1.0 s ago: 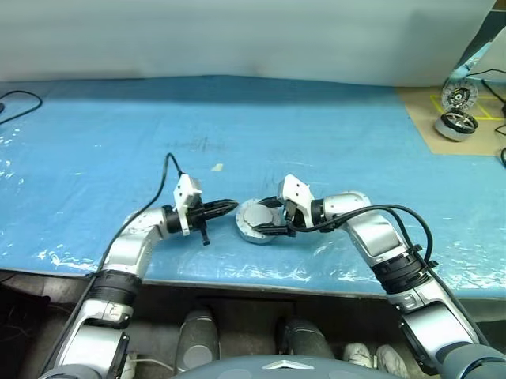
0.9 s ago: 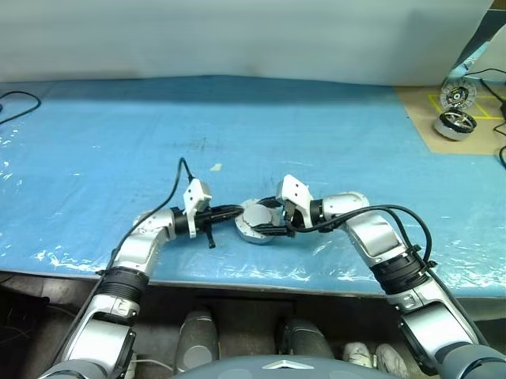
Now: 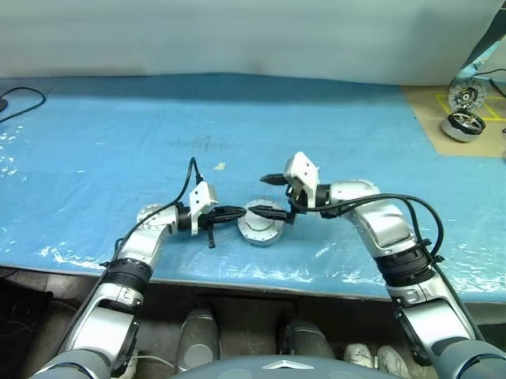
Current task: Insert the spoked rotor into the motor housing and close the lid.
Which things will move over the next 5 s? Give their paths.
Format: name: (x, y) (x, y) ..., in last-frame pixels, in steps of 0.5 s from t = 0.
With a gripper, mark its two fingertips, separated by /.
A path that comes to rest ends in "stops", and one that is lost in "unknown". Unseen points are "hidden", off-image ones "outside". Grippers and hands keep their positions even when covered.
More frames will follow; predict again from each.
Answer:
silver motor housing with lid: (261, 223) (260, 223) (260, 223) (256, 221) (247, 218) (242, 188) (236, 169) (229, 171) (227, 173) (224, 167) (183, 151)
left gripper: (246, 212)/(244, 210) (246, 212)/(244, 211) (246, 213)/(244, 211) (242, 212)/(240, 211) (225, 195)/(223, 195) (206, 182)/(203, 188) (207, 175)/(204, 187) (219, 163)/(217, 182) (233, 162)/(229, 176) (231, 155)/(228, 168) (186, 139)/(186, 153)
right gripper: (247, 208)/(259, 179) (257, 209)/(267, 194) (266, 217)/(272, 218) (266, 216)/(270, 222) (262, 214)/(265, 220) (258, 185)/(261, 193) (254, 168)/(257, 176) (247, 169)/(251, 177) (245, 170)/(249, 178) (247, 162)/(251, 175) (259, 166)/(265, 176)

